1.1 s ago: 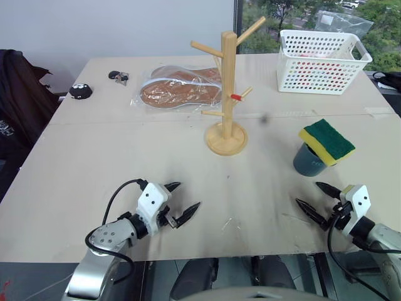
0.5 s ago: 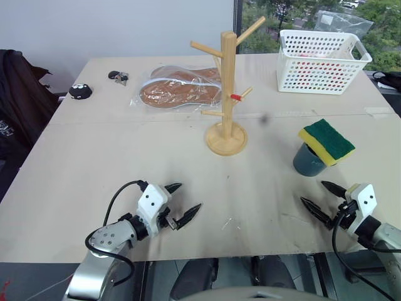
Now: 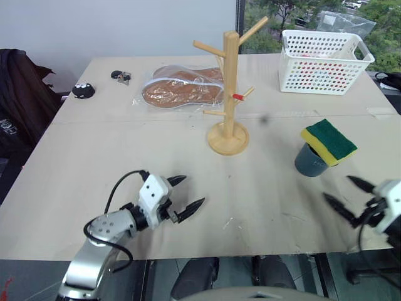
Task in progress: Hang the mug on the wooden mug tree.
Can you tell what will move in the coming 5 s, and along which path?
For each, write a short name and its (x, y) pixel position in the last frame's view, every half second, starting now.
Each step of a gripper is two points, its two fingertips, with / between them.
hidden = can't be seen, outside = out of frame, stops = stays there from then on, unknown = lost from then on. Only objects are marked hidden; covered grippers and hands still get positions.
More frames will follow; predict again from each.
green and yellow sponge: (326, 142) (327, 142) (329, 142) (331, 139) (371, 140) (396, 152) (395, 165) hidden (393, 163) (391, 162) (395, 164)
teal mug with yellow interior: (319, 154) (319, 154) (319, 154) (319, 154) (319, 154) (319, 154) (318, 153) (315, 151) (313, 151) (309, 146) (270, 121)
left gripper: (187, 176)/(205, 198) (203, 158)/(219, 186) (216, 146)/(231, 179) (219, 144)/(235, 178) (239, 135)/(254, 169) (256, 131)/(270, 166) (261, 135)/(273, 171) (257, 140)/(267, 176) (254, 139)/(265, 174) (234, 136)/(250, 166) (196, 124)/(219, 148)
right gripper: (347, 176)/(323, 193) (354, 149)/(330, 166) (338, 131)/(317, 146) (330, 129)/(323, 133) outside outside (385, 141)/(356, 152) (354, 146)/(327, 155) (334, 147)/(321, 155) (326, 139)/(322, 144) (286, 98)/(284, 104)

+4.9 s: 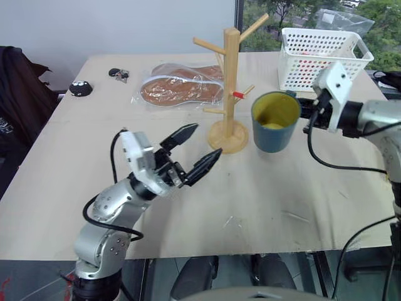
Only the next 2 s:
teal mug with yellow interior: (276, 121) (249, 120) (242, 119) (234, 118) (228, 117)
left gripper: (199, 124)/(222, 149) (184, 123)/(206, 145) stops
right gripper: (291, 99)/(290, 105) (263, 93)/(261, 99) (260, 86)/(254, 101) (258, 78)/(246, 103) (270, 79)/(251, 107)

